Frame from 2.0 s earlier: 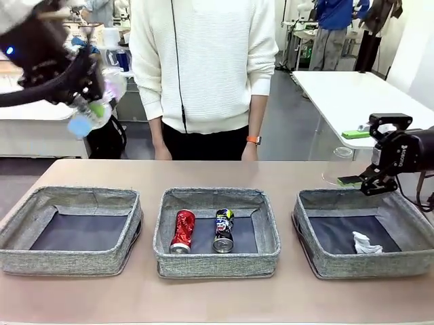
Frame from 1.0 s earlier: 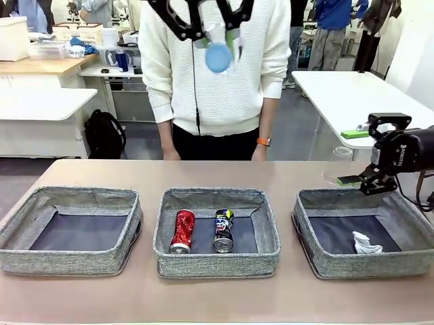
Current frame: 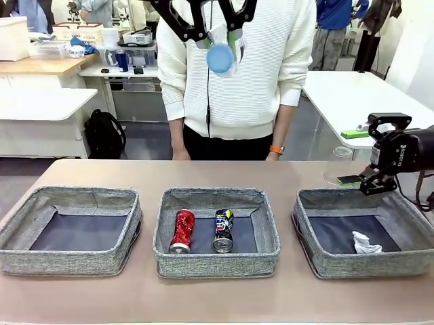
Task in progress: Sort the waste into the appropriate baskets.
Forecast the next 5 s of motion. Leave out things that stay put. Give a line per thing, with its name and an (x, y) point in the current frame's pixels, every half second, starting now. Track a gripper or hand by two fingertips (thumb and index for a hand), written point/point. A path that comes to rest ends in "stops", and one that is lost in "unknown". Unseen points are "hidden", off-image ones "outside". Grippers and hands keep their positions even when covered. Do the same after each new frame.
clear plastic bottle with blue cap: (224, 50) (224, 50) (224, 50) (224, 50) (224, 50) (202, 67) (165, 95) (119, 133) (64, 183) (50, 196) (52, 197)
hand on the left: (190, 167)/(185, 176) (191, 166)/(186, 176) (191, 150)/(185, 156) (162, 154)/(138, 160) (142, 164)/(107, 173) (142, 165)/(108, 174) (142, 164)/(109, 173) (142, 163)/(109, 173) (141, 164)/(109, 173) (142, 165)/(111, 175) (144, 166)/(112, 176)
robot's left gripper: (233, 59)/(219, 62) (234, 59)/(219, 62) (234, 59)/(219, 62) (234, 59)/(219, 62) (234, 59)/(219, 62) (234, 59)/(219, 62) (221, 65)/(207, 68) (127, 137)/(115, 139) (63, 192)/(51, 195) (52, 209)/(41, 213) (56, 205)/(45, 209)

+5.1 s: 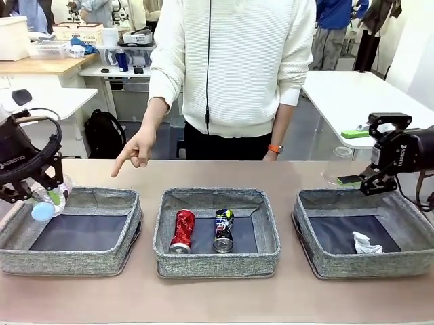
clear plastic bottle with blue cap: (52, 198) (70, 214) (92, 218) (99, 217) stops
hand on the left: (144, 166)/(113, 177) (144, 166)/(113, 177) (144, 164)/(115, 174) (166, 150)/(159, 156) (173, 157)/(172, 164) (170, 167)/(165, 176) (171, 167)/(167, 176) (177, 166)/(172, 175) (183, 165)/(179, 175) (186, 166)/(182, 176) (188, 167)/(183, 176)
hand on the right: (262, 173)/(266, 182) (262, 173)/(265, 182) (258, 172)/(261, 182) (248, 171)/(252, 180) (241, 169)/(246, 178) (240, 169)/(245, 179) (243, 169)/(247, 178) (248, 168)/(253, 178) (254, 164)/(260, 172) (271, 148)/(272, 155) (290, 133)/(301, 142)
robot's left gripper: (59, 201)/(43, 207) (70, 193)/(43, 205) (75, 186)/(32, 206) (76, 185)/(34, 205) (74, 136)/(42, 172) (44, 90)/(43, 146) (36, 102)/(39, 153) stops

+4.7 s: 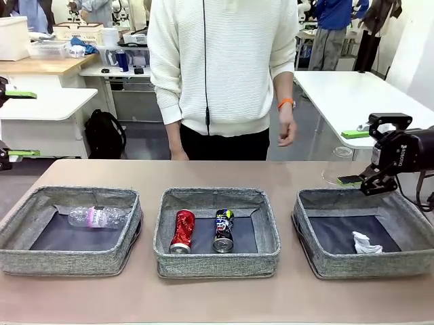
hand on the right: (281, 139)/(279, 146) (295, 129)/(316, 139) (299, 127)/(323, 138) stops
robot's right gripper: (340, 180)/(343, 136) (340, 180)/(343, 136) (344, 182)/(338, 149) (373, 181)/(364, 172) (382, 167)/(377, 163) (382, 167)/(377, 163) (386, 164)/(383, 164) (385, 154)/(386, 154) (390, 142)/(393, 149) stops

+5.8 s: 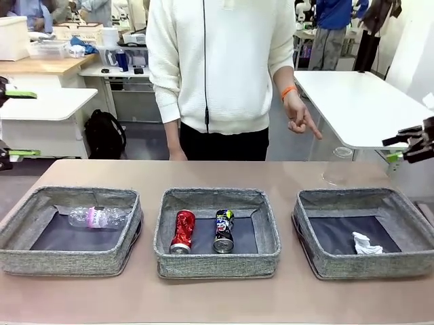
clear plastic cup: (338, 166) (338, 166) (338, 166) (334, 167) (334, 168) (332, 168) (354, 141) (376, 114) (390, 122) (398, 123) (371, 101)
hand on the left: (186, 167)/(182, 176) (186, 166)/(182, 176) (186, 166)/(182, 175) (186, 166)/(182, 175) (186, 166)/(182, 175) (185, 167)/(180, 176) (182, 167)/(177, 176) (179, 167)/(174, 177) (171, 168)/(166, 177) (165, 169)/(160, 178) (166, 169)/(161, 178)
hand on the right: (298, 125)/(321, 139) (297, 125)/(320, 139) (297, 125)/(319, 139) (297, 126)/(319, 140) (298, 127)/(319, 141) (296, 127)/(318, 142) (279, 135)/(290, 146) (262, 144)/(261, 150) (252, 156)/(254, 165) (245, 166)/(249, 176) (247, 166)/(251, 175)
robot's right gripper: (386, 143)/(389, 156) (364, 153)/(367, 168) (349, 157)/(352, 171) (335, 160)/(338, 173) (332, 163)/(333, 170) (332, 164)/(333, 168) (339, 158)/(339, 162) (370, 117)/(369, 120) (395, 131)/(392, 132) (399, 131)/(393, 130) (380, 101)/(369, 98)

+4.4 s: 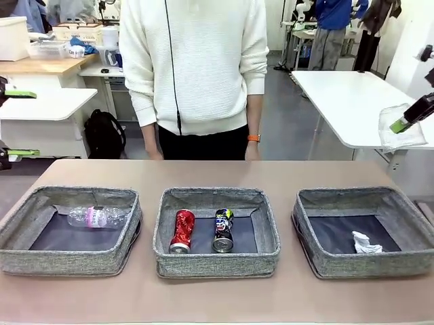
clear plastic cup: (400, 128) (387, 103) (304, 95) (262, 86) (244, 64) (243, 56) stops
hand on the left: (165, 169)/(160, 178) (165, 169)/(161, 178) (168, 169)/(163, 178) (180, 168)/(175, 177) (188, 167)/(183, 176) (191, 167)/(186, 176) (190, 167)/(185, 176) (188, 167)/(183, 177) (188, 164)/(182, 173) (175, 150)/(162, 158) (155, 148)/(130, 155)
hand on the right: (245, 167)/(249, 176) (247, 166)/(251, 175) (249, 166)/(253, 175) (256, 168)/(260, 177) (261, 169)/(265, 178) (264, 169)/(268, 179) stops
robot's right gripper: (399, 129)/(394, 129) (387, 106)/(378, 103) (311, 95)/(298, 90) (256, 93)/(240, 90) (242, 56)/(225, 53) stops

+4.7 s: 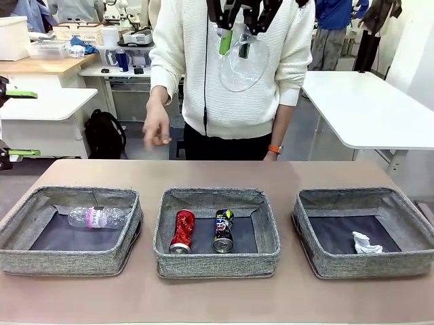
clear plastic cup: (243, 59) (243, 59) (217, 74) (100, 133) (99, 139) (87, 162) (80, 185) (88, 211) (94, 227) stops
hand on the left: (166, 142)/(149, 150) (148, 151)/(117, 159) (141, 155)/(104, 162) (141, 154)/(104, 162) (141, 156)/(105, 162) (142, 155)/(106, 162) (142, 154)/(107, 162) (142, 154)/(108, 162) (159, 149)/(140, 155) (181, 160)/(176, 167) (167, 168)/(162, 177)
hand on the right: (262, 173)/(266, 182) (264, 172)/(267, 182) (264, 172)/(268, 181) (264, 172)/(268, 181) (263, 171)/(267, 181) (262, 171)/(266, 181) (262, 171)/(265, 181) (260, 171)/(264, 180) (255, 170)/(259, 180) (244, 169)/(248, 179) (243, 169)/(247, 179)
robot's left gripper: (35, 99)/(38, 151) (35, 99)/(38, 151) (17, 104)/(16, 157) outside stops
robot's right gripper: (242, 58)/(225, 55) (242, 58)/(225, 55) (222, 71)/(207, 70) (113, 123)/(104, 127) (103, 137)/(96, 141) (68, 177)/(65, 184) (82, 168)/(78, 178) (83, 162)/(75, 177) (84, 158)/(75, 174) (127, 115)/(104, 123) (153, 58)/(126, 38)

